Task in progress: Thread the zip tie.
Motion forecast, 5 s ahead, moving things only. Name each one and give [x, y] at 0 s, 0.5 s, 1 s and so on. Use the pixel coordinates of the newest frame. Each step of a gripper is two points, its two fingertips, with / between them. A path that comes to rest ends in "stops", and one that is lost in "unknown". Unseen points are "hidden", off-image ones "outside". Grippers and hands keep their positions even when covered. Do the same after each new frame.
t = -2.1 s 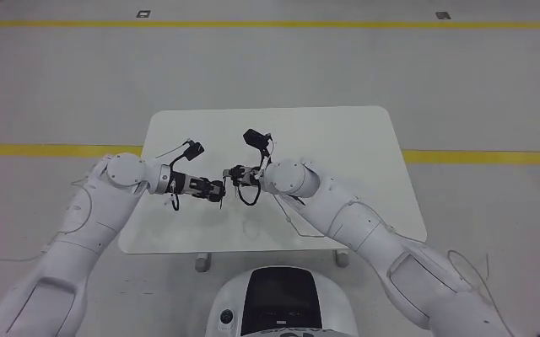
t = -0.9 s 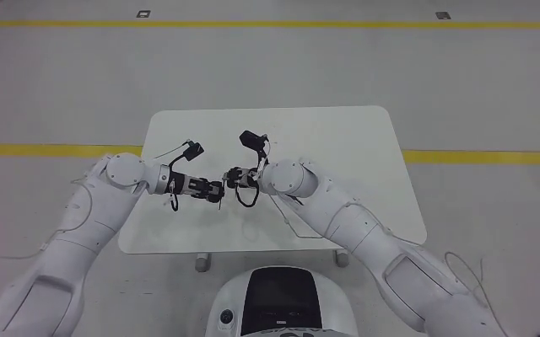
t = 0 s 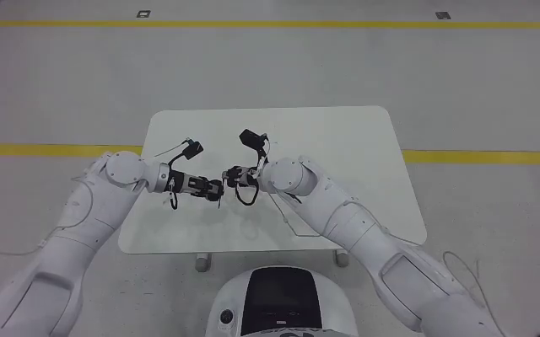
robot's right gripper: [221, 175]/[227, 177] [223, 175]/[224, 176] [219, 173]/[227, 176] [216, 172]/[230, 177] [219, 173]/[225, 175] [222, 173]/[223, 174] [222, 172]/[223, 172] [222, 169]/[223, 169] [224, 166]/[225, 166] [224, 162]/[225, 163] [226, 162]/[227, 162]

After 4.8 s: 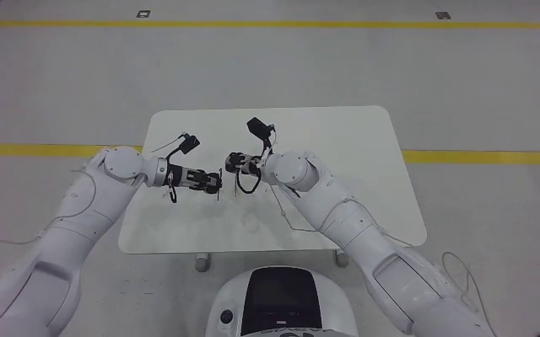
black zip tie: [219, 184] [220, 184] [221, 185] [221, 185] [221, 185] [223, 187] [227, 190] [229, 186] [230, 172] [234, 162] [238, 155]
robot's left gripper: [220, 183]/[221, 183] [221, 183]/[221, 183] [222, 184]/[222, 184] [222, 185]/[222, 185] [222, 185]/[222, 184] [222, 184]/[222, 184] [221, 184]/[222, 184] [217, 185]/[224, 182] [215, 182]/[224, 178] [204, 179]/[221, 172] [216, 170]/[235, 166]
robot's right gripper: [225, 160]/[225, 160] [219, 161]/[232, 168] [221, 163]/[228, 167] [221, 165]/[224, 166] [220, 166]/[224, 168] [221, 167]/[222, 167] [221, 167]/[221, 167] [222, 165]/[222, 165] [227, 158]/[228, 159] [237, 151]/[237, 152] [244, 143]/[244, 144]

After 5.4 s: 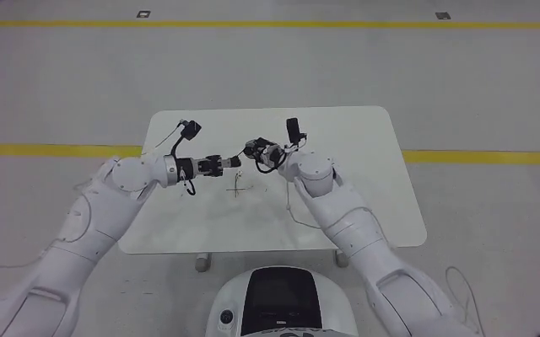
robot's left gripper: [220, 165]/[238, 161] [223, 163]/[243, 164] [216, 151]/[243, 160] [216, 151]/[245, 163] [217, 146]/[248, 166] [217, 148]/[248, 170] [222, 148]/[251, 171] [231, 152]/[249, 167] [234, 152]/[249, 165] [242, 158]/[242, 159] [243, 157]/[243, 157]
robot's right gripper: [246, 143]/[246, 143] [249, 143]/[249, 143] [253, 143]/[253, 143] [254, 142]/[254, 143] [252, 143]/[252, 144] [252, 145]/[252, 145] [254, 145]/[254, 146] [254, 148]/[254, 148] [250, 151]/[250, 151] [250, 150]/[250, 151] [261, 137]/[260, 155]

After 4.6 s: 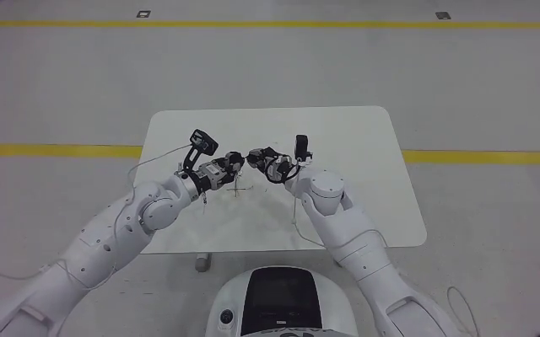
black zip tie: [240, 159] [240, 162] [232, 149] [211, 138] [198, 151] [206, 158] [219, 168] [225, 169] [227, 171] stops
robot's left gripper: [242, 159]/[243, 159] [245, 159]/[245, 160] [236, 146]/[236, 147] [215, 134]/[215, 134] [200, 150]/[200, 150] [215, 164]/[215, 164] [222, 170]/[222, 169] [228, 170]/[228, 169] [229, 172]/[228, 172] [228, 174]/[228, 174] [228, 177]/[228, 176]
robot's right gripper: [250, 150]/[250, 151] [267, 132]/[265, 158] [274, 126]/[267, 165] [278, 126]/[270, 165] [278, 125]/[268, 164] [262, 142]/[253, 184] [260, 148]/[250, 186] [256, 151]/[245, 186] [245, 164]/[240, 181] [241, 168]/[239, 177] [240, 172]/[240, 174]

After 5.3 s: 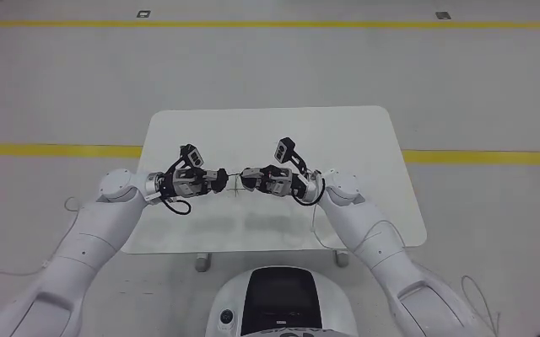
robot's left gripper: [228, 177]/[228, 177] [227, 178]/[227, 177] [228, 194]/[213, 161] [229, 194]/[212, 159] [233, 189]/[220, 161] [233, 182]/[226, 165] [234, 179]/[230, 169] [233, 176]/[233, 175] stops
robot's right gripper: [241, 172]/[240, 174] [241, 175]/[241, 175] [242, 173]/[241, 174] [239, 172]/[239, 173] [235, 173]/[234, 174] [236, 174]/[236, 175] [236, 176]/[236, 177] [236, 177]/[236, 178] [235, 177]/[235, 178] [235, 177]/[235, 178] [244, 161]/[240, 184]

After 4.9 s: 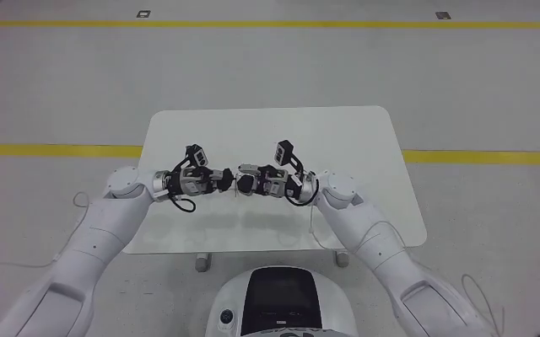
black zip tie: [224, 177] [222, 179] [186, 144] [175, 140] stops
robot's left gripper: [233, 177]/[233, 177] [231, 177]/[231, 177] [194, 138]/[194, 138] [183, 133]/[183, 133] stops
robot's right gripper: [239, 167]/[238, 181] [252, 154]/[244, 190] [252, 154]/[244, 190] [229, 157]/[248, 181] [217, 168]/[254, 175] [206, 173]/[247, 176] [207, 176]/[249, 178] [207, 184]/[247, 185] [224, 182]/[226, 182] [228, 182]/[229, 182] [230, 187]/[231, 187]

